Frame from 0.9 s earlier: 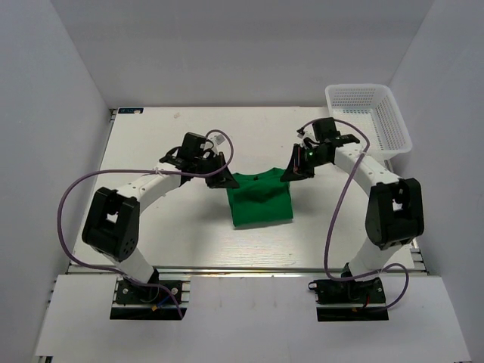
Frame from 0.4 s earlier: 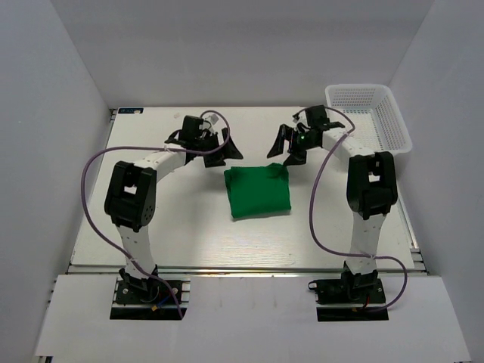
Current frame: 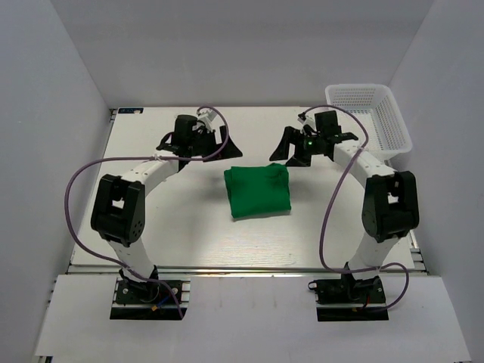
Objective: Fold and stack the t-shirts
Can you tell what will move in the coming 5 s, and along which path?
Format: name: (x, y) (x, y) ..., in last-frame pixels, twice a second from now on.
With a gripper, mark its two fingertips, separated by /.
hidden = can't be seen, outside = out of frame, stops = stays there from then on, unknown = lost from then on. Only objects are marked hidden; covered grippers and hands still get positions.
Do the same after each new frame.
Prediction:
green t-shirt: (258, 191) (258, 191) (258, 191) (258, 191) (258, 190) (258, 188) (221, 165) (172, 142) (153, 132) (147, 132) (147, 132)
robot's left gripper: (226, 157)/(242, 154) (237, 173)/(251, 171) (232, 177)/(247, 174) (222, 159)/(239, 159) (225, 191)/(242, 189) (238, 187)/(239, 187) (201, 155)/(201, 155) (148, 133)/(148, 133) (132, 123)/(132, 123) (118, 121)/(139, 123) (167, 129)/(189, 130)
robot's right gripper: (270, 159)/(285, 164) (259, 165)/(271, 172) (261, 164)/(274, 171) (264, 165)/(275, 165) (260, 199)/(270, 204) (266, 188)/(276, 186) (283, 188)/(300, 185) (287, 184)/(306, 183) (293, 177)/(314, 176) (296, 177)/(317, 176) (293, 184)/(313, 186)

